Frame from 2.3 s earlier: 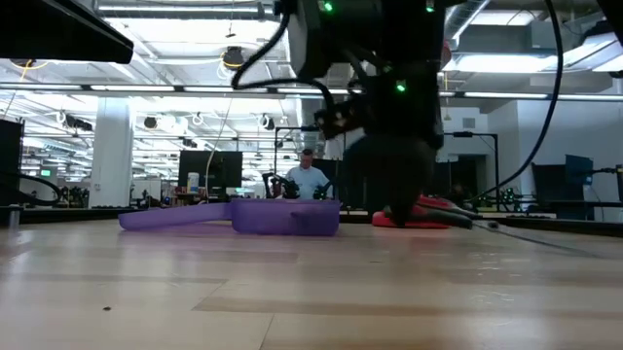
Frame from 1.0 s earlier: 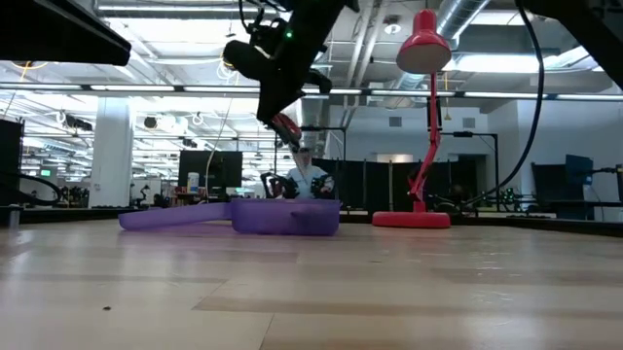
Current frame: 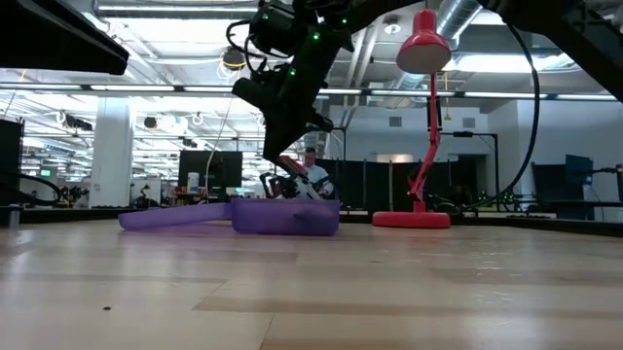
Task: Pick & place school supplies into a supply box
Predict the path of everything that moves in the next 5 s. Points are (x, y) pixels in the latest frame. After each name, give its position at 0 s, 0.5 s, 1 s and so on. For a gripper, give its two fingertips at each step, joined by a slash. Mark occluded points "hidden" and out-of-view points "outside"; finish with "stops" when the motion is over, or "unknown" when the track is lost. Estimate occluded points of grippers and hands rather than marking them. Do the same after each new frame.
red-handled scissors: (300, 180) (296, 186) (292, 193) (290, 202) (292, 210) hidden hidden hidden hidden hidden hidden
robot's left gripper: (127, 60)/(124, 68) (127, 60)/(124, 68) (127, 61)/(124, 68) (125, 65)/(122, 73) (125, 64)/(122, 72) (137, 73)/(137, 79) outside outside outside outside outside
robot's right gripper: (266, 157)/(266, 157) (261, 156)/(267, 158) (257, 154)/(264, 156) (255, 192)/(262, 193) (277, 197)/(285, 198) (270, 175)/(277, 175) (284, 113)/(289, 112) (306, 18)/(312, 19) outside outside outside

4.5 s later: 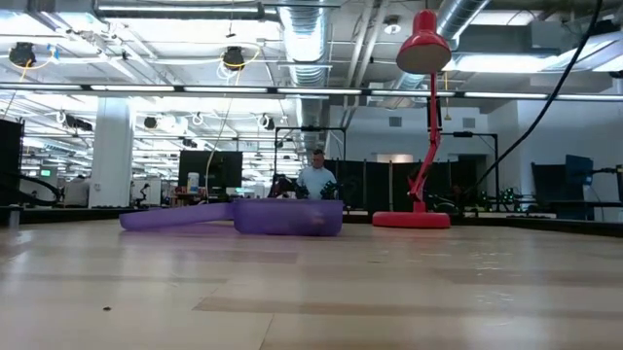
robot's left gripper: outside outside outside outside (212, 1)/outside (189, 118)/(189, 117) (183, 134)/(180, 133) (187, 134)/(186, 134) (166, 177)/(165, 178) (147, 208)/(144, 210) (146, 214)/(142, 217)
robot's right gripper: outside outside outside outside outside (336, 25)/(334, 31) (325, 115)/(324, 118) (340, 142)/(339, 144) (358, 172)/(356, 173) (357, 187)/(355, 187) (363, 193)/(362, 193)

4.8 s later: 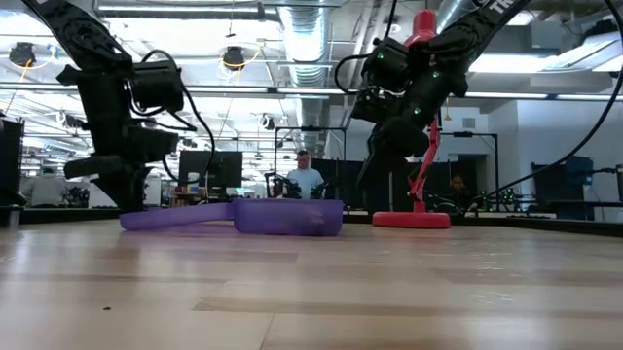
purple supply box with hinged lid: (240, 217) (244, 217) (247, 217) (260, 216) (269, 215) (269, 216) (270, 213) (274, 204) (276, 201) (280, 196) (287, 187)
robot's left gripper: (141, 215)/(137, 218) (145, 226)/(139, 229) (160, 224)/(155, 227) (172, 221)/(167, 223) (184, 216)/(180, 219) (182, 217)/(178, 219) (185, 207)/(180, 209) (191, 175)/(187, 178) (197, 170)/(193, 173) (205, 159)/(202, 162) (221, 138)/(218, 140)
robot's right gripper: (357, 187)/(356, 187) (368, 196)/(366, 196) (373, 221)/(372, 220) (363, 228)/(362, 227) stops

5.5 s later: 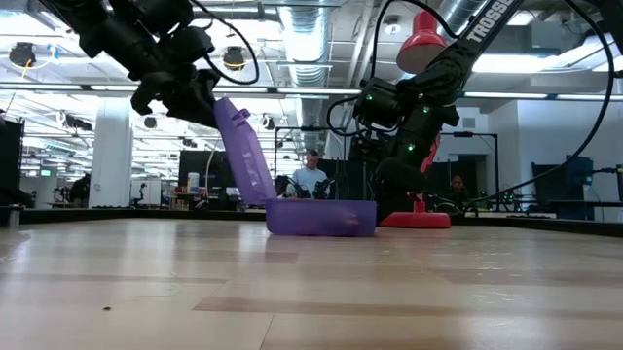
purple supply box with hinged lid: (291, 182) (296, 179) (301, 181) (304, 194) (307, 209) stops
robot's left gripper: (232, 126)/(228, 128) (248, 118)/(245, 119) (287, 133)/(284, 133) (298, 155)/(295, 155) (298, 157)/(295, 156) (275, 172)/(270, 169) (282, 102)/(276, 98) outside outside (170, 3)/outside outside
robot's right gripper: (365, 231)/(364, 230) (363, 230)/(362, 229) (361, 230)/(361, 229) (356, 211)/(356, 211) (353, 156)/(354, 156) (340, 192)/(341, 192) (347, 133)/(348, 135) outside outside outside outside

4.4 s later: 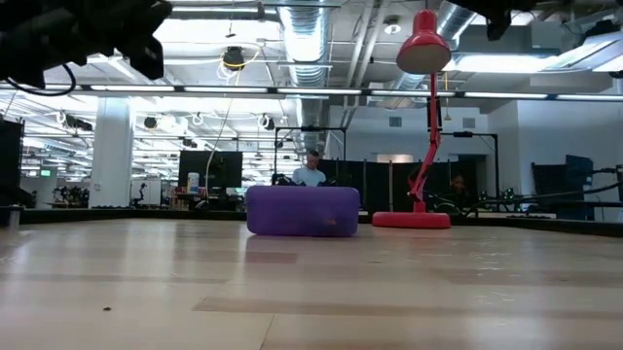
robot's left gripper: (169, 1)/outside outside outside (153, 5)/outside (144, 28)/(131, 18) (120, 4)/outside outside outside (92, 14)/(74, 4) (117, 41)/(103, 33) (126, 50)/(113, 44)
robot's right gripper: outside outside (441, 3)/(438, 11) (452, 45)/(448, 52) (461, 65)/(457, 71) (464, 66)/(462, 71) (485, 62)/(482, 67) (498, 54)/(492, 60) (490, 72)/(485, 78) (489, 78)/(484, 84) (488, 83)/(483, 88)

